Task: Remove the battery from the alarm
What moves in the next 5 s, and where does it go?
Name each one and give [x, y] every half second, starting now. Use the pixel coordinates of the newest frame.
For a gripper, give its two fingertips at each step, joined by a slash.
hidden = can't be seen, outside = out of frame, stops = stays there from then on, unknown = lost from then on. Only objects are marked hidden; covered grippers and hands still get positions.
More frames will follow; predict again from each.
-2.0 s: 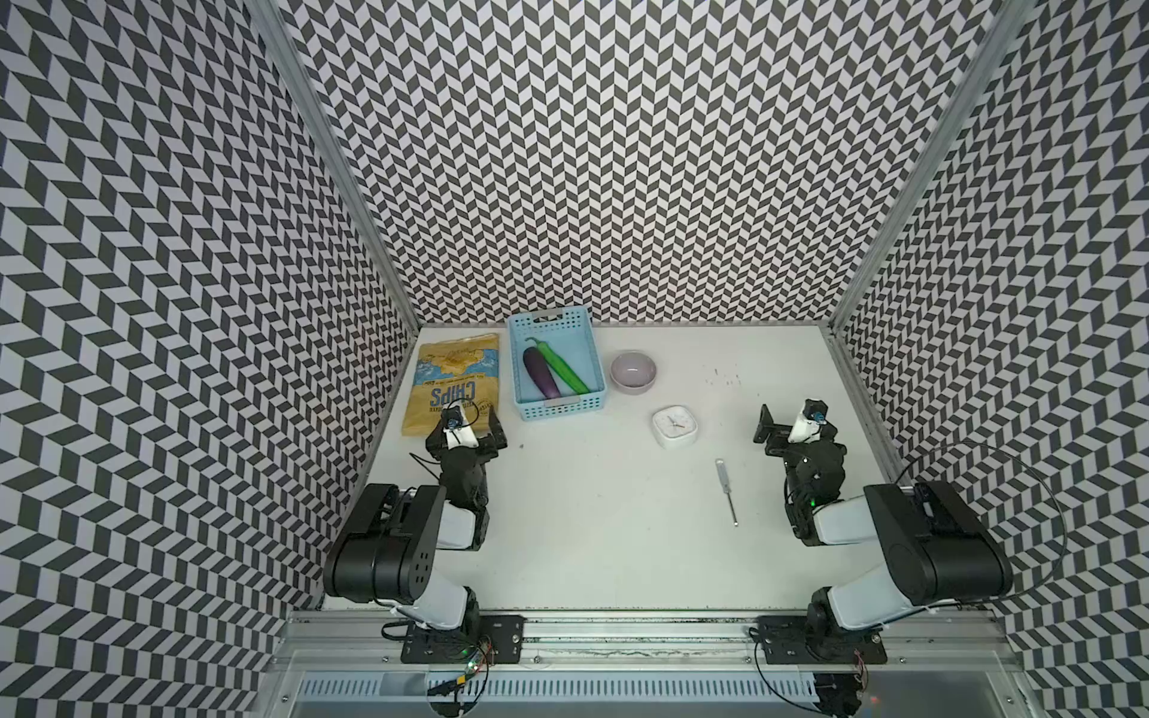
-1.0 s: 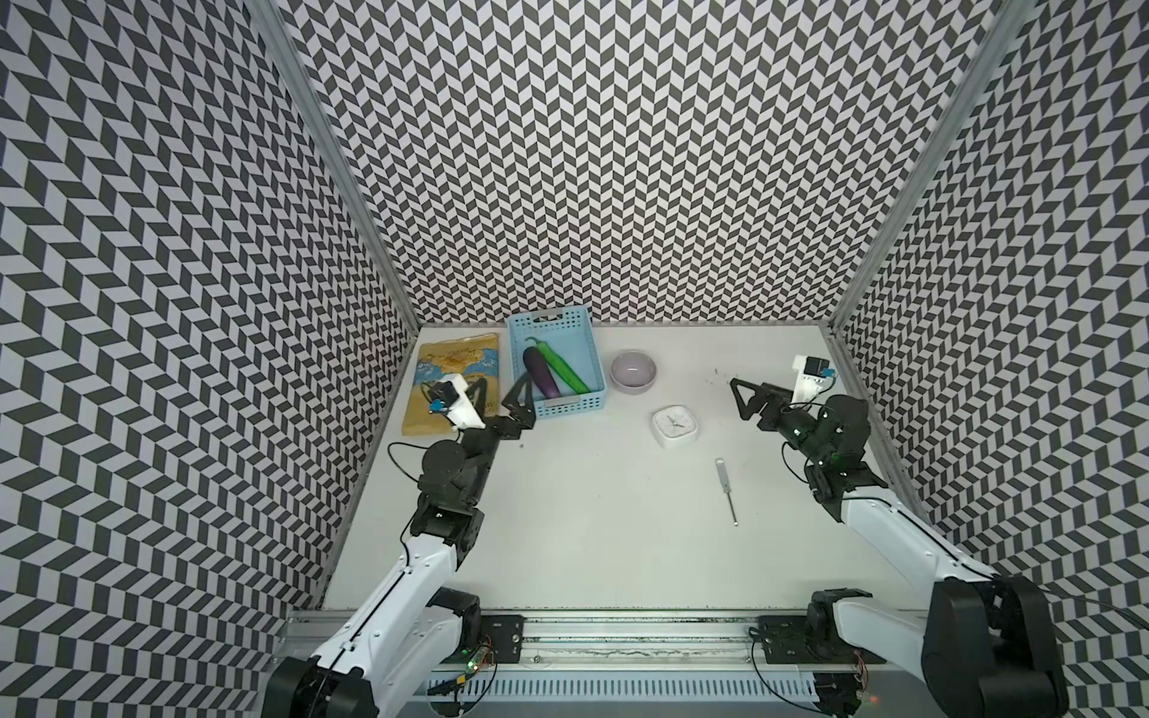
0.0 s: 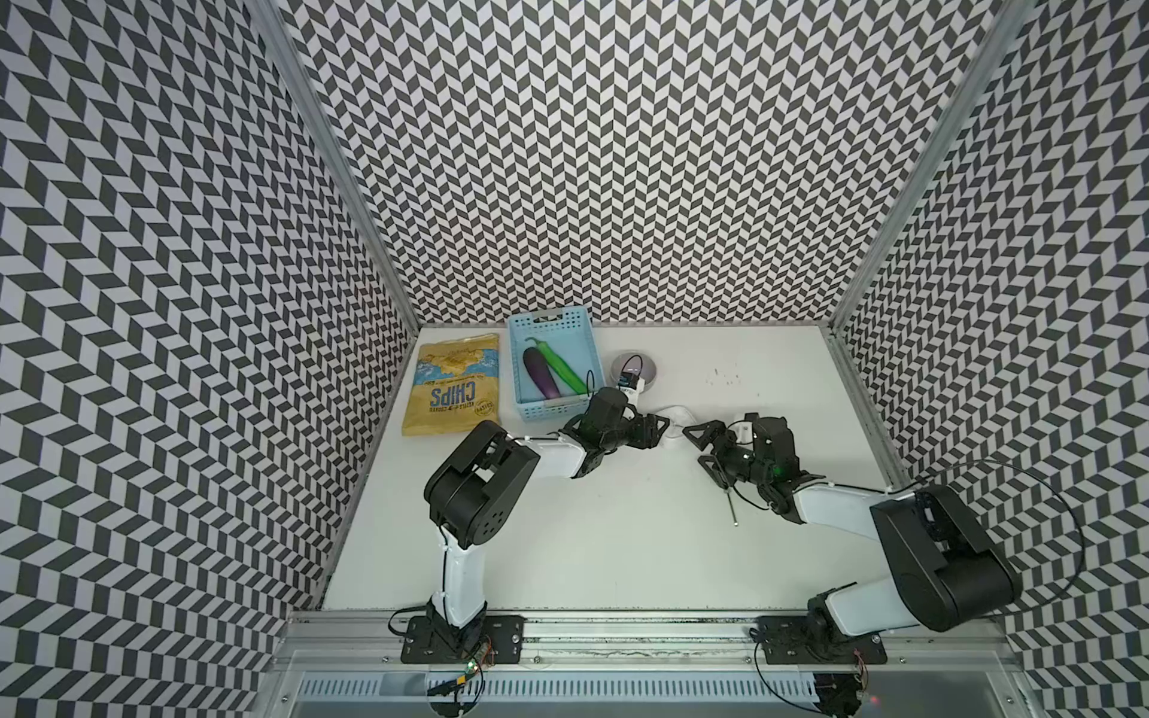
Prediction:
white alarm clock: [675, 425] [675, 425] [679, 425] [694, 416] [692, 412] [667, 421] [660, 432] [662, 430] [660, 433] [654, 435] [630, 438]
robot's left gripper: [641, 416]/[666, 421] [648, 410]/[670, 414] [659, 414]/[670, 416] [657, 423]/[674, 430] [596, 378]/[635, 391] [592, 405]/[621, 401] [622, 431]/[650, 426] [640, 437]/[654, 432] [646, 441]/[659, 436] [637, 440]/[646, 438] [615, 438]/[626, 444]
robot's right gripper: [684, 430]/[698, 459] [679, 425]/[692, 453] [678, 422]/[686, 442] [686, 424]/[693, 436] [686, 421]/[704, 418] [662, 437]/[678, 425] [652, 446]/[664, 434] [655, 443]/[666, 432] [653, 446]/[663, 435] [642, 459]/[668, 429] [650, 437]/[671, 391]

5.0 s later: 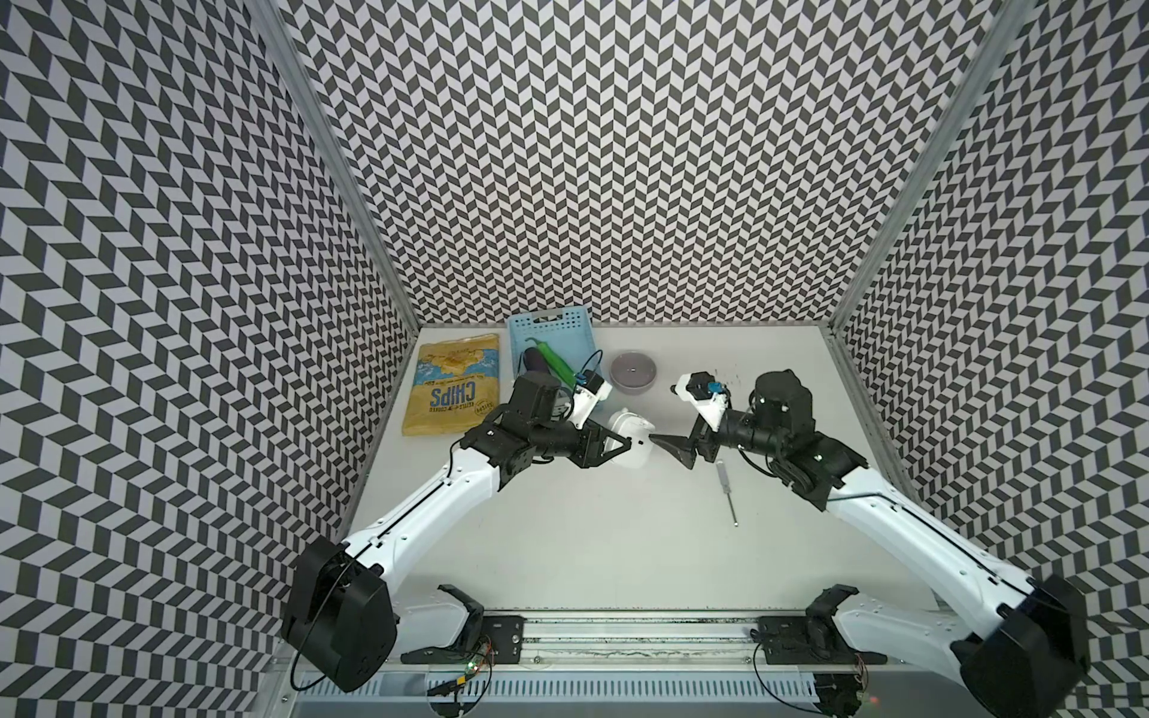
white alarm clock: [630, 438] [641, 472] [639, 470] [645, 463] [659, 438] [663, 428] [661, 432] [659, 441] [643, 476] [638, 489] [637, 491]
white battery cover: hidden hidden hidden [657, 467] [670, 438] [673, 426] [672, 430] [670, 441] [652, 475] [647, 487] [646, 490]
robot's left gripper: [615, 438]/[626, 444] [629, 463]/[635, 477] [629, 461]/[633, 478] [607, 428]/[620, 463] [578, 459]/[595, 463] [627, 444]/[637, 443] [648, 439]/[654, 439] [649, 444]/[654, 443] [625, 488]/[633, 483] [622, 499]/[631, 493] [622, 500]/[631, 494]
robot's right gripper: [650, 437]/[671, 391] [650, 474]/[648, 436] [650, 474]/[645, 454] [651, 465]/[648, 450] [672, 432]/[674, 431] [675, 422]/[675, 425] [672, 427]/[670, 430] [676, 428]/[679, 431] [673, 461]/[681, 463] [654, 480]/[664, 483] [646, 482]/[656, 485]

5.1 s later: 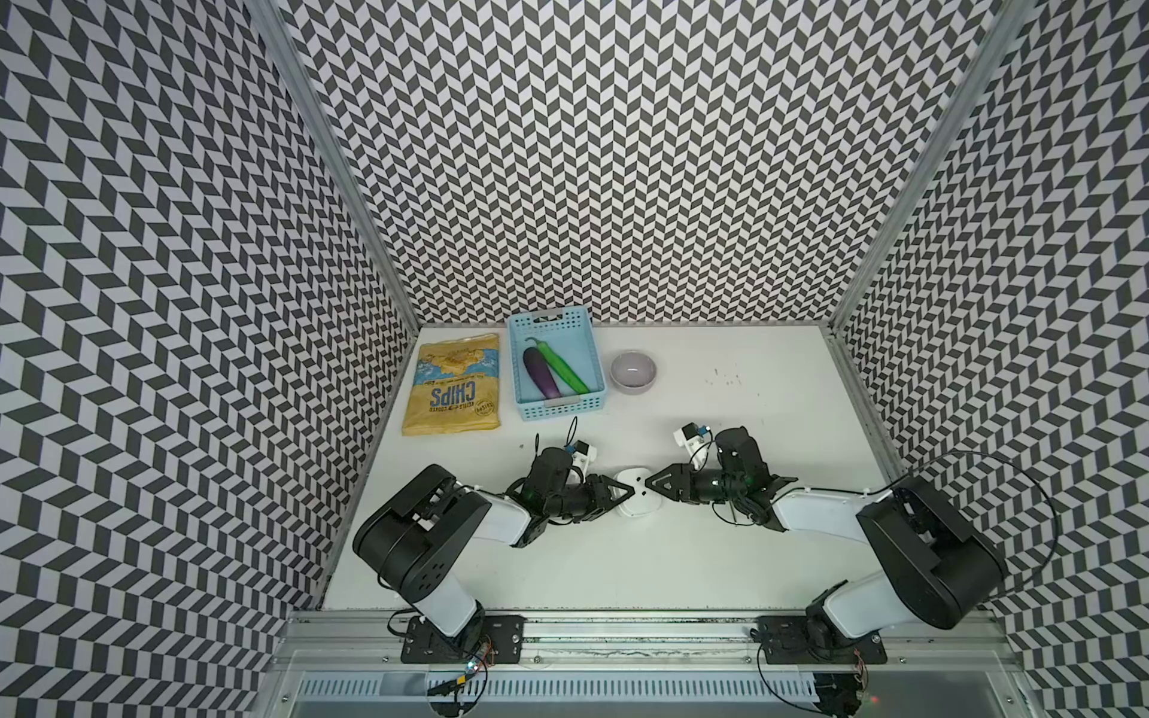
white battery cover: [646, 490] [647, 489] [648, 486] [648, 485] [648, 485] [648, 485] [648, 483] [656, 475] [664, 468] hidden [704, 483]
robot's left gripper: [622, 501]/[631, 495] [622, 500]/[631, 494] [623, 497]/[633, 491] [622, 496]/[632, 490] [622, 497]/[633, 491] [622, 497]/[633, 491] [622, 496]/[632, 490] [622, 495]/[632, 489] [605, 497]/[627, 486] [607, 521]/[622, 516] [635, 533]/[651, 529]
robot's right gripper: [645, 483]/[656, 486] [643, 482]/[653, 485] [640, 474]/[646, 479] [647, 475]/[657, 479] [646, 479]/[657, 482] [646, 480]/[656, 482] [645, 477]/[653, 482] [651, 466]/[659, 470] [661, 468]/[682, 468] [630, 450]/[645, 445] [615, 462]/[626, 457]

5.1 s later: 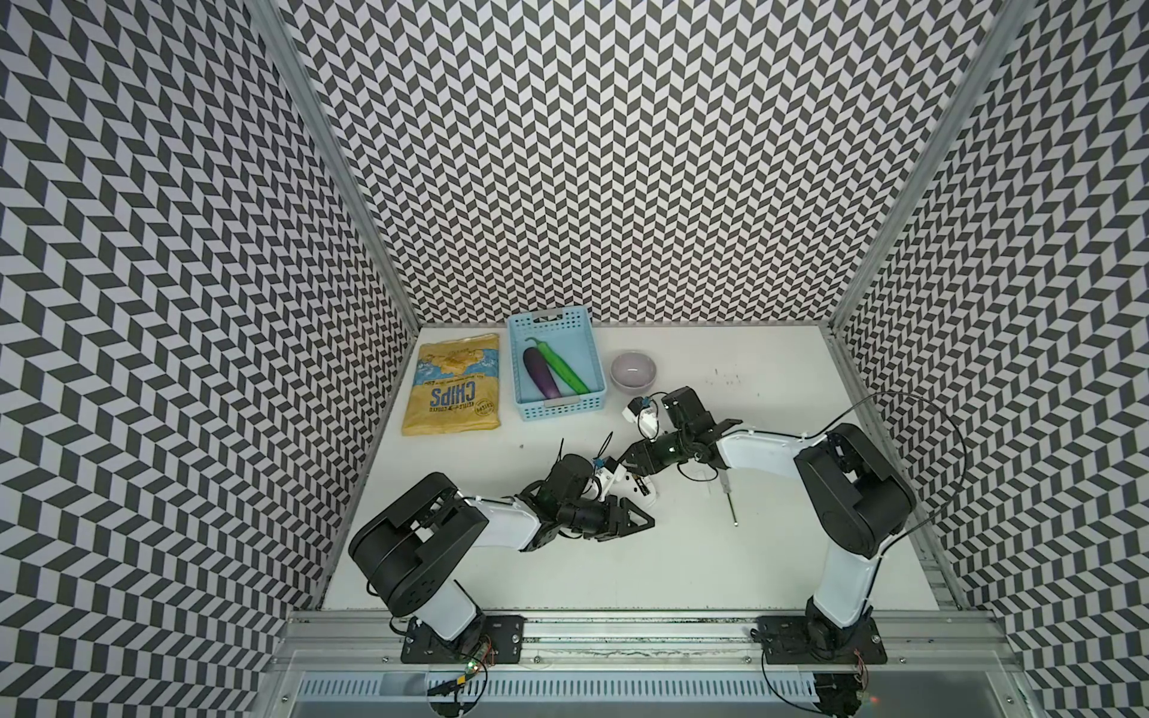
clear-handled screwdriver: [727, 490] [727, 490] [727, 490] [726, 485] [716, 461] [698, 456] [697, 467] [691, 470] [677, 463] [666, 463] [658, 470]
robot's left gripper: [636, 529]/[651, 525] [612, 508]/[628, 502] [594, 468]/[615, 465] [591, 463]/[612, 461] [632, 461]/[650, 473] [696, 478]/[704, 486] [699, 485]/[700, 486] [701, 491]/[702, 499] [604, 477]/[630, 481] [599, 511]/[627, 503] [607, 510]/[629, 504]
robot's right gripper: [616, 465]/[626, 460] [634, 478]/[644, 473] [706, 444]/[729, 444] [719, 467]/[726, 466] [710, 418]/[716, 419] [696, 422]/[701, 423] [694, 425]/[703, 420] [685, 451]/[684, 446] [678, 427]/[683, 424] [659, 432]/[666, 430] [650, 442]/[657, 440]

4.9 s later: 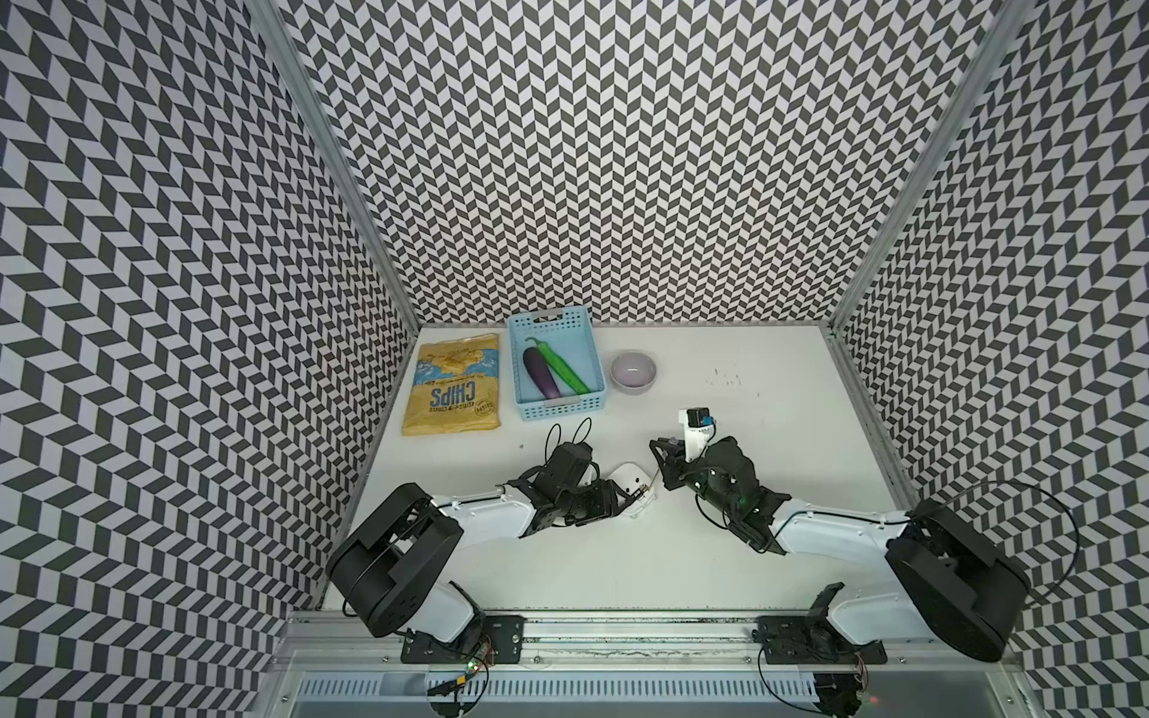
clear-handled screwdriver: [659, 470] [656, 470] [659, 468] [670, 465] [704, 463] [733, 462] stops
robot's right gripper: [651, 443]/[658, 441] [647, 441]/[654, 438] [656, 439]/[661, 439] [666, 434]/[671, 435] [729, 414]/[737, 415] [722, 449]/[730, 448] [713, 449]/[730, 446] [669, 454]/[683, 426] [641, 491]/[640, 468] stops

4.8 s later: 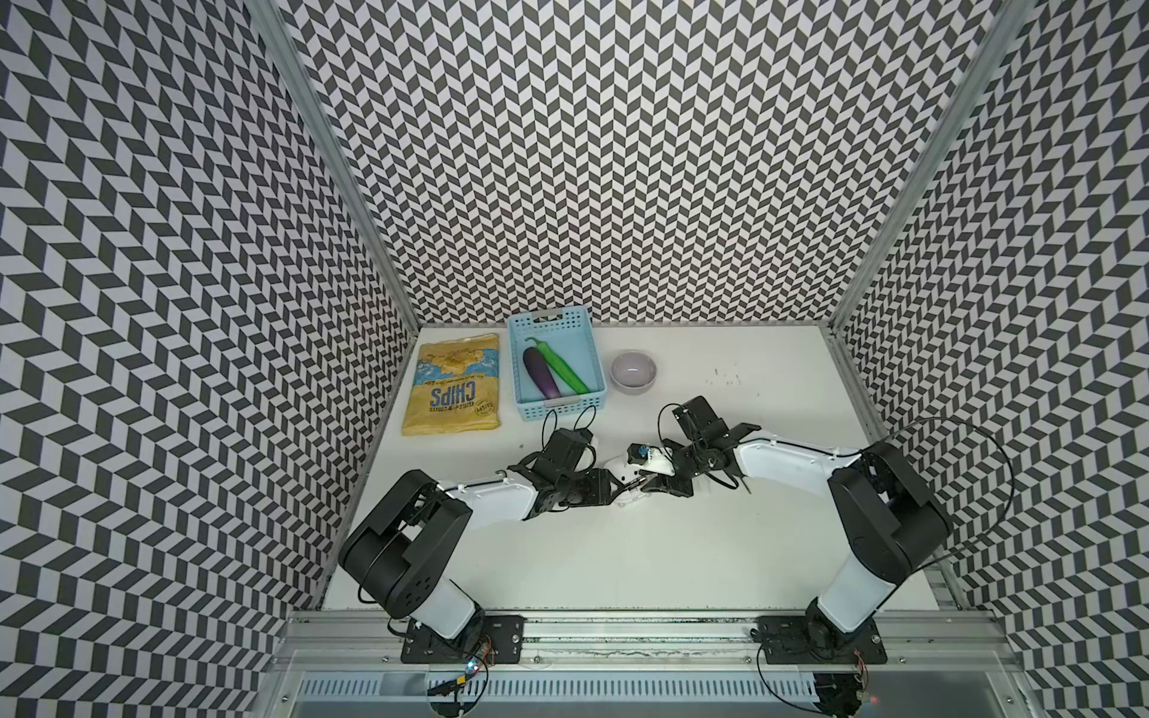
black and gold battery: [632, 485] [632, 485] [667, 446] [678, 445] stops
robot's left gripper: [596, 493]/[617, 491] [592, 492]/[617, 490] [568, 462]/[602, 457] [589, 451]/[615, 450] [614, 452]/[635, 454] [612, 465]/[632, 466] [597, 484]/[619, 483] [589, 467]/[610, 465] stops
robot's right gripper: [643, 490]/[642, 474] [645, 485]/[644, 478] [680, 437]/[683, 431] [682, 456]/[692, 448] [652, 478]/[676, 445] [647, 497]/[671, 463] [662, 476]/[690, 448] [701, 472]/[711, 471] [701, 478]/[713, 477] [703, 484]/[711, 484] [704, 485]/[707, 484]

